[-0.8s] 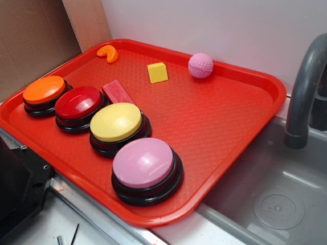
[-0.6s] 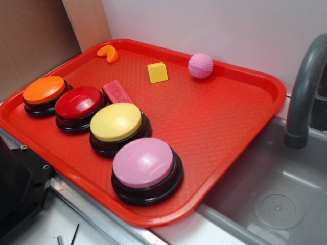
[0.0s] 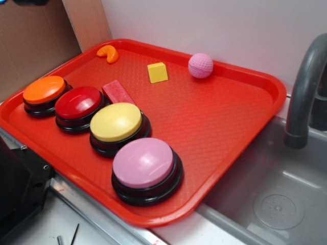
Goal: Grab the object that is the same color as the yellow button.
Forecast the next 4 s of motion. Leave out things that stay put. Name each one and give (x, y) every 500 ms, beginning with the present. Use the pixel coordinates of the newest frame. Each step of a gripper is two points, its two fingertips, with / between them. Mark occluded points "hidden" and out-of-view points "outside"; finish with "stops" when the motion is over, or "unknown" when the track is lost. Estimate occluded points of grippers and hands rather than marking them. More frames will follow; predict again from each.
yellow cube: (157, 72) (157, 72) (157, 72) (157, 72) (157, 73) (156, 73) (152, 76) (139, 49) (131, 33)
robot's right gripper: (7, 3)/(43, 3) (71, 27)/(115, 17) (117, 51)/(156, 40) (134, 64)/(168, 54) (139, 77)/(172, 67) (146, 80)/(171, 72) (142, 82)/(167, 74) (135, 51)/(163, 45) (110, 29)/(139, 26)

